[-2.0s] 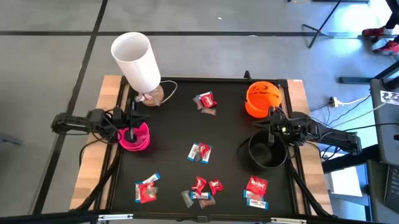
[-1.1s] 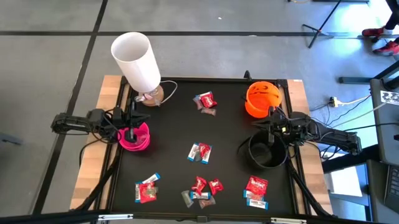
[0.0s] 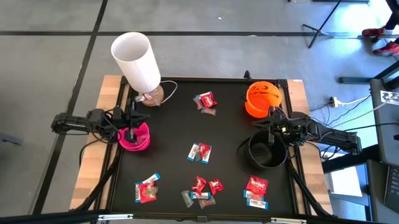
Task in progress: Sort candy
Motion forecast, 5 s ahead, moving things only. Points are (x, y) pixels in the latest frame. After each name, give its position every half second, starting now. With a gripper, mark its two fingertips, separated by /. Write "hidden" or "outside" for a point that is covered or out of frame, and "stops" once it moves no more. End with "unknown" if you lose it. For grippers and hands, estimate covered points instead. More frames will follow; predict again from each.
left gripper: (150, 116)/(150, 115) (150, 116)/(150, 115) (150, 115)/(150, 114) (150, 111)/(150, 110) (147, 109)/(147, 108) (133, 105)/(133, 103) (156, 121)/(156, 119) (152, 137)/(152, 135) (141, 153)/(142, 151) (133, 150)/(131, 149) (142, 138)/(140, 136)

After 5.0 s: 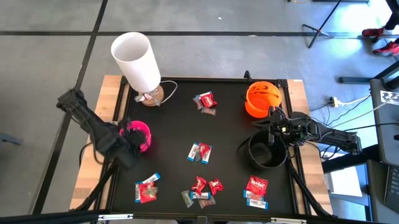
left gripper: (142, 138)/(140, 136) (139, 134)/(138, 130) (142, 134)/(142, 131) (147, 131)/(147, 127) (150, 127)/(150, 124) (151, 132)/(152, 129) (149, 168)/(153, 165) (148, 186)/(154, 182) (148, 194)/(159, 187) stops

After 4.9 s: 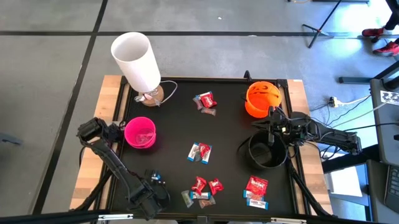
left gripper: (148, 194)/(160, 187) (149, 192)/(155, 188) (150, 189)/(153, 187) (150, 171)/(151, 169) (145, 131)/(143, 129) (148, 127)/(147, 125) (151, 124)/(150, 121) (156, 125)/(153, 119) (167, 127)/(162, 118) (170, 128)/(166, 120) (173, 127)/(170, 118)

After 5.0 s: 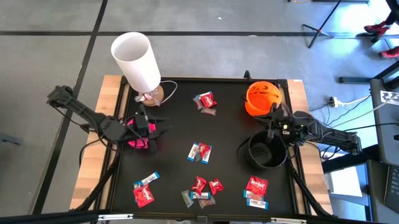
gray-brown wrapped candy: (208, 111) (208, 111) (208, 111) (208, 111) (208, 111) (208, 111) (208, 111) (208, 112) (208, 112) (204, 111) (199, 115)
right gripper: (252, 116)/(252, 118) (282, 106)/(281, 108) (290, 103)/(289, 105) (258, 97)/(258, 99) (226, 96)/(226, 100) (212, 102)/(212, 109) (210, 105)/(209, 113) (210, 107)/(209, 114) (209, 110)/(209, 114) (207, 109)/(207, 113) (202, 114)/(202, 117)

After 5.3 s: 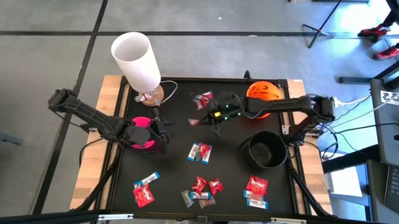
gray-brown wrapped candy: (194, 122) (191, 128) (190, 129) hidden hidden hidden hidden hidden hidden hidden hidden
left gripper: (176, 133)/(175, 123) (185, 137)/(184, 126) (189, 135)/(186, 124) (178, 129)/(176, 120) (165, 122)/(164, 117) (152, 116)/(151, 113) (156, 115)/(154, 111) (163, 115)/(161, 110) (169, 117)/(167, 109) (171, 121)/(169, 113) (173, 125)/(171, 117)
right gripper: (198, 121)/(198, 124) (194, 127)/(195, 130) (193, 128)/(193, 130) (193, 127)/(194, 132) (194, 127)/(195, 133) (194, 126)/(196, 135) (197, 118)/(198, 127) (200, 107)/(201, 117) (202, 98)/(204, 108) (204, 97)/(206, 107) (205, 96)/(209, 106)

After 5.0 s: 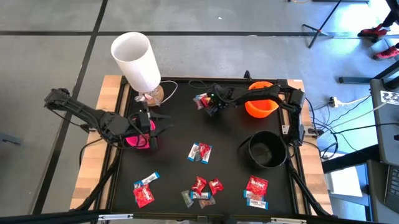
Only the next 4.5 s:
small red candy packet: (208, 100) (206, 102) (216, 91) (259, 87) (258, 93) (256, 99) (256, 104) (258, 105) stops
right gripper: (205, 96)/(209, 106) (208, 100)/(209, 103) (219, 90)/(219, 93) (261, 87)/(261, 90) (246, 88)/(247, 92) (232, 88)/(233, 95) (216, 90)/(217, 98) (200, 99)/(201, 106) (199, 100)/(200, 107) (199, 102)/(199, 107)

